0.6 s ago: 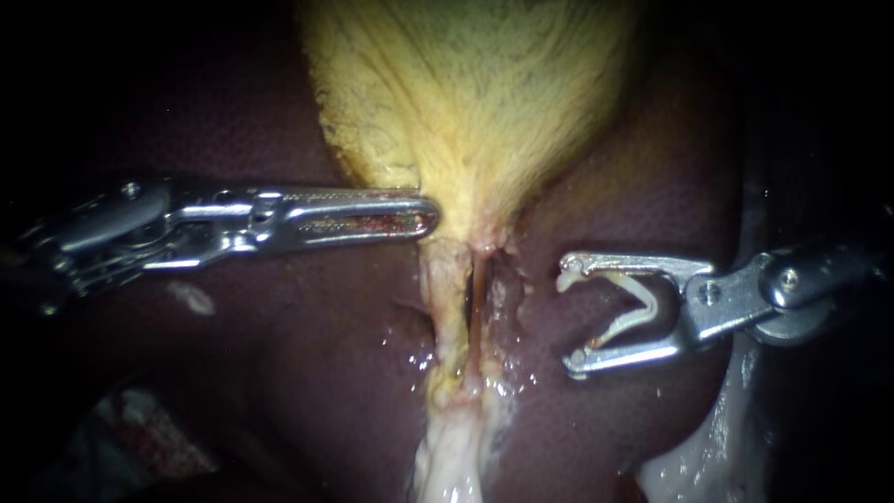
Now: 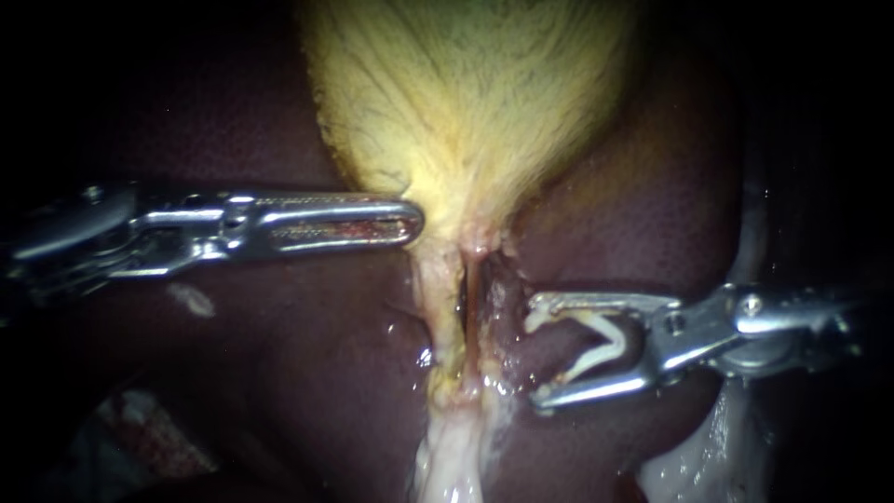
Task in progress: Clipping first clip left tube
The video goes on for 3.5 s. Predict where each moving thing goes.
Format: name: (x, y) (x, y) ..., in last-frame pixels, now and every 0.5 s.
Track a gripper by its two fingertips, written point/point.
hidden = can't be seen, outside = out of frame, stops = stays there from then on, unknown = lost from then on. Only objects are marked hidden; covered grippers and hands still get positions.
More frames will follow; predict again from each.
white surgical clip: (580, 352) (521, 352) (462, 352) (470, 349) (457, 348) (441, 374) (426, 385) (412, 382)
pale cystic duct tube: (443, 321) (427, 323) (412, 324) stops
left gripper: (423, 218)/(422, 226) (392, 221)/(390, 230) (360, 225)/(358, 233) (358, 229)/(356, 238) (362, 233)/(359, 241) (369, 223)/(367, 233) (377, 218)/(374, 227) (382, 217)/(380, 227)
right gripper: (532, 302)/(538, 402) (477, 308)/(478, 400) (422, 314)/(418, 398) (436, 312)/(431, 395) (428, 311)/(419, 392) (407, 341)/(405, 421) (384, 355)/(390, 434) (371, 356)/(374, 424)

